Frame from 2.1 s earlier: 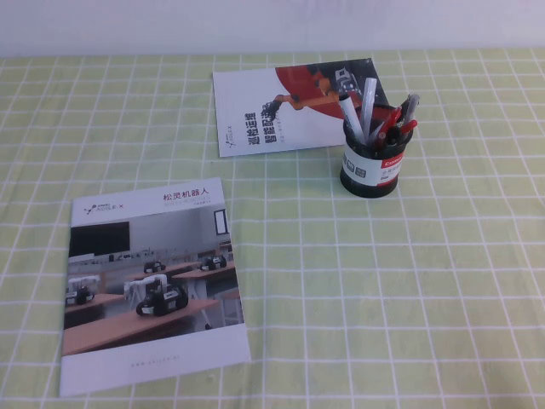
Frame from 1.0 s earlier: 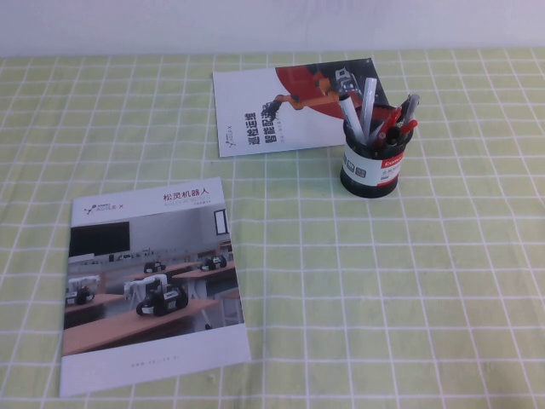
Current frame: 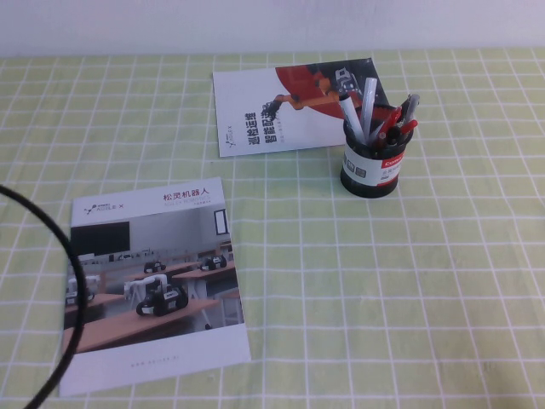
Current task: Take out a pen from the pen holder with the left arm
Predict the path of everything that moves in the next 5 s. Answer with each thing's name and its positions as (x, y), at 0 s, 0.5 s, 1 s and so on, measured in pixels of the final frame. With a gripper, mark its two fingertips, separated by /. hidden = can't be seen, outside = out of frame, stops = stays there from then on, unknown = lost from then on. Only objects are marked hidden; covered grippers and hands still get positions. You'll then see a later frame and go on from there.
white marker with black cap: (359, 135) (359, 135) (359, 135) (359, 135) (359, 135) (359, 135) (359, 135) (359, 135) (359, 134) (359, 134) (354, 105)
robot's left gripper: outside (81, 187)/(81, 187) (227, 183)/(229, 184) (280, 160)/(320, 168) (327, 125)/(364, 128) (346, 106)/(381, 106) (338, 110)/(371, 108) (347, 108)/(379, 105) (352, 107)/(373, 106) (359, 102)/(368, 102) (366, 71)/(375, 72)

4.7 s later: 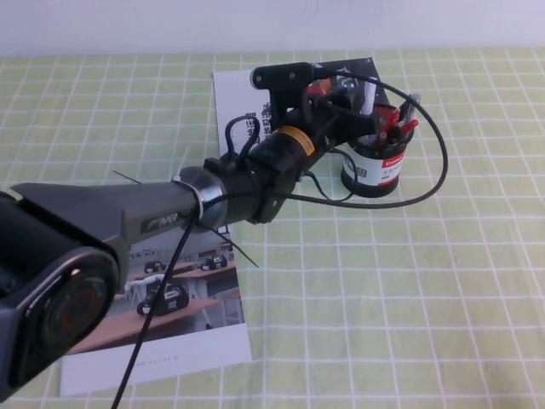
white marker with black cap: (359, 134) (350, 85) (285, 127) (251, 192) (288, 229) (301, 241) (280, 250) (275, 253) stops
robot's left gripper: (361, 103)/(369, 102) (364, 36)/(374, 38) (293, 30)/(304, 32) (277, 144)/(288, 147) (310, 177)/(320, 179) (315, 197)/(325, 198) (300, 212)/(308, 213) (288, 209)/(317, 215) (291, 151)/(293, 152) (219, 206)/(220, 206) (132, 284)/(132, 284)

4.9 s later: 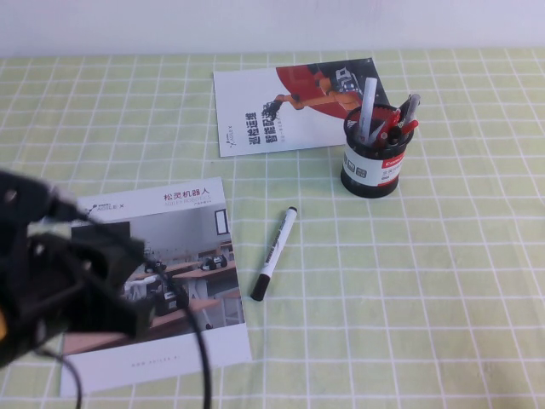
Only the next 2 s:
robot's left gripper: (148, 262)/(149, 262) (94, 290)/(95, 290) outside outside outside

